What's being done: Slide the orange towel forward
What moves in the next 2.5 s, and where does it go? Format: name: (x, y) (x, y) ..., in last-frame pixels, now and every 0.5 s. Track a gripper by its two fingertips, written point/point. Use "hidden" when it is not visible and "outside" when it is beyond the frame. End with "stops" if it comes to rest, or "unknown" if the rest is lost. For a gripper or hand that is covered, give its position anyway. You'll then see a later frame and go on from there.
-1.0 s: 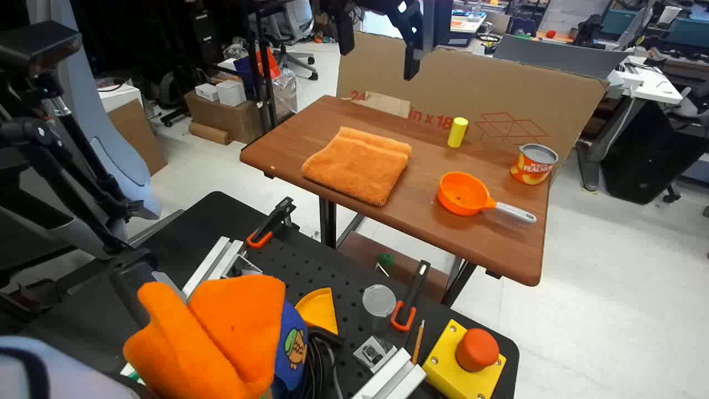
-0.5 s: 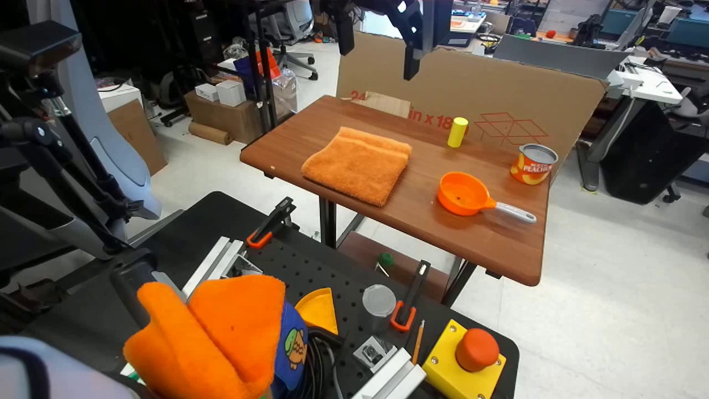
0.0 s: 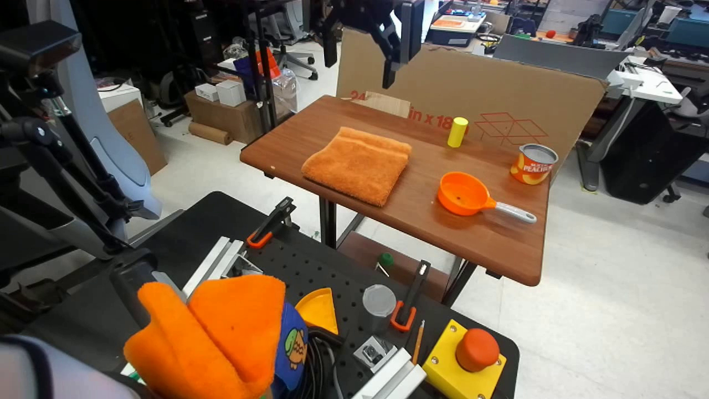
orange towel: (358, 165) (358, 165) (360, 165) (356, 128) (357, 115) (343, 116)
gripper: (387, 84)/(334, 66) (377, 138)/(336, 121) (376, 176)/(341, 161) (369, 140)/(339, 127) (369, 131)/(340, 119) (338, 105)/(304, 92)

